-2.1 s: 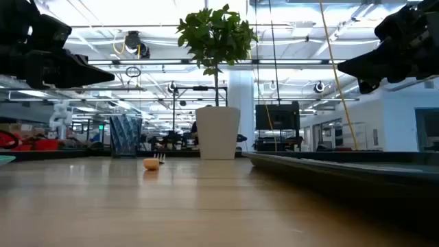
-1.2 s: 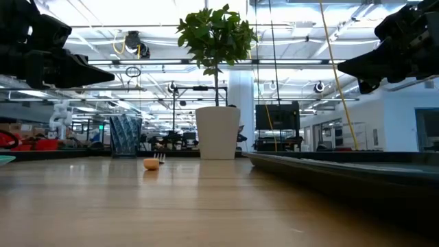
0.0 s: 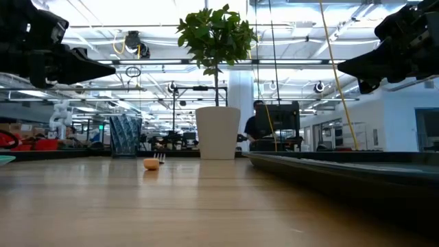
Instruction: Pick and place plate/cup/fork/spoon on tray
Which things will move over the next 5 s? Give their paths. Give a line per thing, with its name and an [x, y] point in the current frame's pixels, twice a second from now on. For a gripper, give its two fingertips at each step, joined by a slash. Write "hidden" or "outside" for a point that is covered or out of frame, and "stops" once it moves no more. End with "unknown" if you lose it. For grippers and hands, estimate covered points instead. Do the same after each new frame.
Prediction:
robot's left gripper: [116, 71]/[115, 71] [114, 61]/[113, 59] [116, 79]/[116, 77] [123, 70]/[123, 68] [128, 48]/[127, 46] [162, 67]/[164, 65] [151, 113]/[170, 109] [147, 141]/[170, 140] [149, 155]/[175, 155] [140, 162]/[167, 164] [155, 166]/[160, 166]
robot's right gripper: [341, 75]/[341, 75] [337, 61]/[337, 61] [333, 68]/[333, 68] [335, 68]/[335, 68] [334, 50]/[334, 50] [333, 53]/[333, 53] [334, 53]/[337, 53] [337, 54]/[344, 53] [336, 59]/[342, 57] [336, 59]/[342, 57] [335, 64]/[341, 62]

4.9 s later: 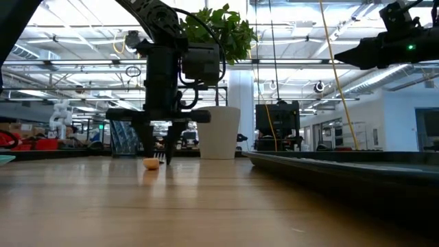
fork with orange handle: [154, 163] [147, 163] [202, 113] [233, 89] [257, 100] [280, 102] [307, 81] [320, 107] [331, 144] [335, 159] [336, 159]
robot's left gripper: [150, 165]/[163, 166] [159, 164]/[161, 164] [222, 110]/[223, 109] [251, 72]/[252, 72] [280, 82]/[281, 81] [300, 86]/[301, 85] [328, 40]/[329, 40] [334, 104]/[335, 104] [330, 119]/[333, 118] [329, 120]/[333, 119] [304, 69]/[306, 68]
robot's right gripper: [335, 64]/[341, 62] [335, 67]/[340, 65] [337, 69]/[343, 67] [344, 55]/[352, 55] [346, 52]/[355, 52] [343, 49]/[350, 53] [343, 47]/[348, 51] [345, 39]/[351, 42] [345, 40]/[351, 43] [344, 42]/[350, 45] [355, 64]/[364, 64]

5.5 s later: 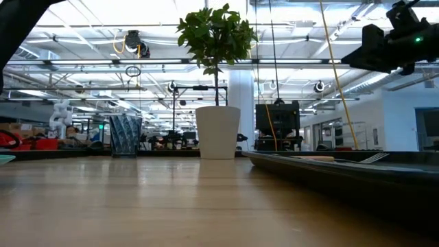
robot's left gripper: outside [303, 1]/outside [200, 51]/[203, 50] [147, 90]/[150, 90] [154, 90]/[156, 89] [178, 71]/[179, 71] [180, 72]/[181, 71] [179, 75]/[181, 75] [175, 88]/[177, 89] stops
robot's right gripper: [342, 60]/[350, 64] [337, 63]/[344, 66] [337, 60]/[344, 63] [338, 55]/[345, 58] [327, 46]/[331, 52] [297, 73]/[303, 73] [297, 80]/[304, 84] [384, 111]/[392, 107] [420, 125]/[433, 122] [381, 138]/[391, 137] [395, 125]/[409, 125]

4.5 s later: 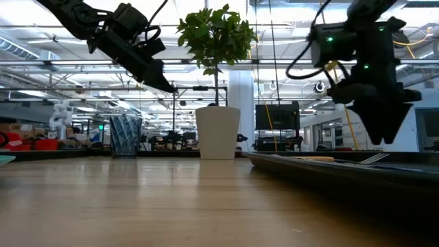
fork with orange handle: [337, 159] [337, 159] [337, 159] [338, 159] [325, 159] [299, 158] [284, 158] [270, 158] [258, 158] stops
large black tray: [360, 180] [360, 180] [360, 180] [361, 181] [356, 182] [348, 183] [344, 185] [340, 186] [336, 187] stops
robot's right gripper: [381, 138]/[391, 137] [395, 125]/[409, 125] [402, 133]/[423, 135] outside [411, 178]/[418, 175] [403, 177]/[401, 175] [353, 169]/[353, 168] [348, 111]/[352, 113] [401, 126]/[411, 125] [420, 150]/[429, 149] [418, 152]/[419, 151]

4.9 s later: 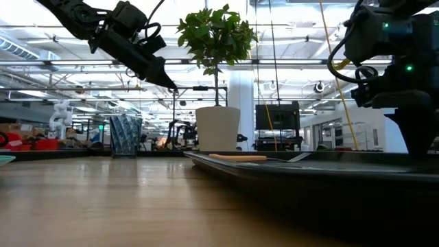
fork with orange handle: [256, 158] [252, 158] [230, 158] [215, 158] [192, 158] [187, 158] [182, 158] [182, 158] [177, 158] [172, 158] [166, 158]
large black tray: [335, 187] [329, 186] [314, 184] [304, 183] [288, 180] [284, 178] [280, 178] [280, 178] [271, 178] [260, 177] [249, 174]
robot's right gripper: [418, 151]/[420, 150] [410, 152]/[410, 151] [372, 150]/[372, 150] [345, 151]/[345, 151] [312, 150]/[312, 150] [300, 151]/[300, 151] [289, 130]/[289, 130] [301, 147]/[307, 147] [299, 156]/[302, 156] [294, 162]/[294, 162] [279, 157]/[279, 156]

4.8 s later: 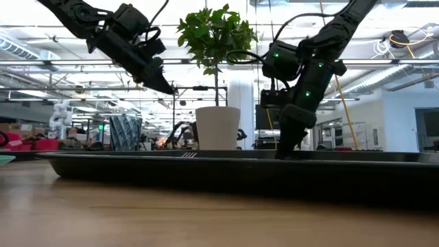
fork with orange handle: [169, 158] [161, 158] [153, 157] [147, 157] stops
large black tray: [252, 175] [245, 173] [238, 171] [233, 169] stops
robot's left gripper: [174, 93]/[175, 93] [180, 90]/[181, 89] [179, 79]/[179, 78] [176, 72]/[176, 70] [176, 71]/[176, 70] [177, 70]/[177, 69] [177, 70]/[177, 69] [177, 71]/[176, 70] [174, 75]/[174, 74] stops
robot's right gripper: [286, 160]/[286, 159] [265, 154]/[265, 154] [247, 152]/[247, 151] [235, 154]/[234, 154] [232, 153]/[232, 152] [231, 153]/[231, 151] [233, 139]/[232, 136] [302, 123]/[307, 122] [352, 142]/[361, 137] [348, 155]/[357, 151] [343, 154]/[350, 149]

